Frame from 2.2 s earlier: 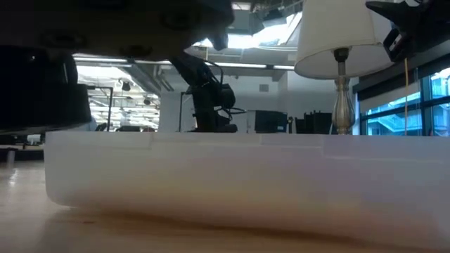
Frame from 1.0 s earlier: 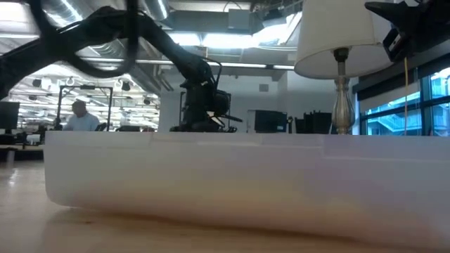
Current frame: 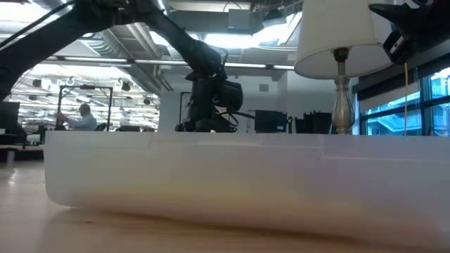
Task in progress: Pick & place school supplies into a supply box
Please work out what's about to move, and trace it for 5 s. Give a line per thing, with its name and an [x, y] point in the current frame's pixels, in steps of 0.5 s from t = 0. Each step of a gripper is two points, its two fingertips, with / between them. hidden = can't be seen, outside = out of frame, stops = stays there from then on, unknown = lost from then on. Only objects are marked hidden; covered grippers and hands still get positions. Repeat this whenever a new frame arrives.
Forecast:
black pen: hidden hidden hidden hidden hidden hidden [234, 39] [240, 67] hidden hidden hidden
robot's left gripper: [192, 165]/[193, 166] [217, 168]/[219, 168] [223, 168]/[226, 168] [219, 169]/[222, 169] [221, 168]/[221, 168] [217, 133]/[217, 133] [248, 52]/[247, 50] [268, 46]/[267, 43] [246, 151]/[244, 150] [245, 173]/[242, 173] [246, 139]/[237, 133]
robot's right gripper: outside/[369, 4] outside/[369, 6] outside/[369, 6] outside/[369, 6] outside/[369, 7] outside/[369, 7] outside/[369, 9] [376, 12]/[370, 27] [373, 17]/[368, 32] stops

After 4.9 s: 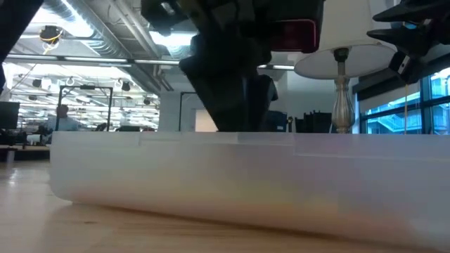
robot's left gripper: [249, 152]/[242, 148] [250, 42]/[246, 30] outside outside outside outside outside outside outside outside outside
robot's right gripper: [373, 17]/[368, 32] outside/[389, 18] outside/[386, 13] [418, 48]/[435, 58] outside outside outside outside outside outside outside

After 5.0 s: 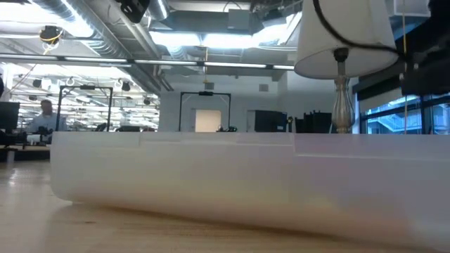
yellow-handled scissors: hidden [394, 24] [284, 36] [296, 72] [315, 98] [319, 114] [320, 131] hidden hidden hidden hidden
robot's left gripper: outside outside outside outside outside outside outside outside [157, 33]/[153, 27] [167, 19]/[166, 18] [202, 66]/[202, 66]
robot's right gripper: outside [417, 26]/[429, 34] [272, 30]/[282, 43] [332, 92]/[337, 104] [333, 108]/[335, 118] [341, 124]/[342, 131] [339, 148]/[341, 153] [344, 144]/[348, 152] outside outside outside

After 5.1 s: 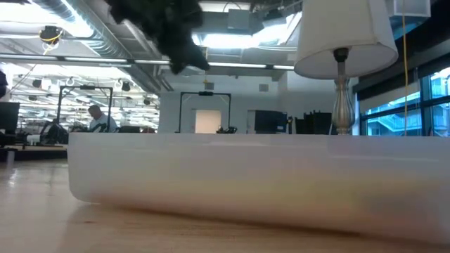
translucent supply box with pink lid: [271, 179] [271, 179] [271, 179] [271, 179] [271, 179] [278, 181] [288, 178] [293, 173] [281, 159] [273, 142] [277, 139]
robot's left gripper: [208, 66]/[208, 66] [219, 103]/[219, 103] [220, 142]/[220, 142] [224, 158]/[224, 158] [222, 162]/[222, 162] [222, 162]/[222, 162] [221, 157]/[221, 157] [229, 121]/[229, 121] [222, 107]/[222, 107] [246, 53]/[246, 53] [239, 33]/[238, 32]

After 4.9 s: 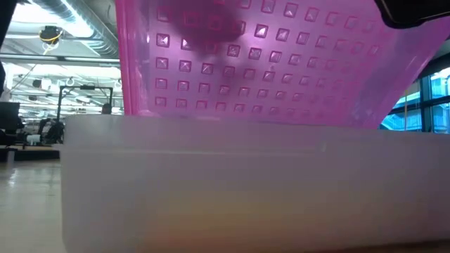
translucent supply box with pink lid: [276, 135] [281, 153] [281, 153] [281, 153] [281, 153] [281, 153] [281, 153] [281, 153] [276, 154] [270, 156] [261, 156]
robot's left gripper: [239, 33]/[239, 32] [241, 35]/[241, 34] outside [258, 4]/[258, 3] outside [258, 3]/[258, 2] [283, 33]/[283, 33] [270, 1]/[270, 1] [256, 70]/[256, 70] [205, 112]/[205, 112] [197, 138]/[197, 138]
robot's right gripper: outside outside outside outside outside outside outside [375, 21]/[374, 22] [384, 70]/[383, 71] [383, 101]/[382, 102] [377, 88]/[376, 89]

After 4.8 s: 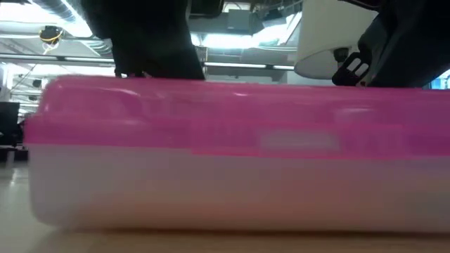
translucent supply box with pink lid: [266, 157] [255, 155] stops
robot's left gripper: [191, 140]/[191, 140] [222, 44]/[222, 44] outside outside outside [110, 38]/[109, 38] [117, 54]/[117, 53] [121, 69]/[121, 68] stops
robot's right gripper: [383, 94]/[382, 95] outside outside outside outside outside [410, 13]/[406, 17] [398, 33]/[395, 36] stops

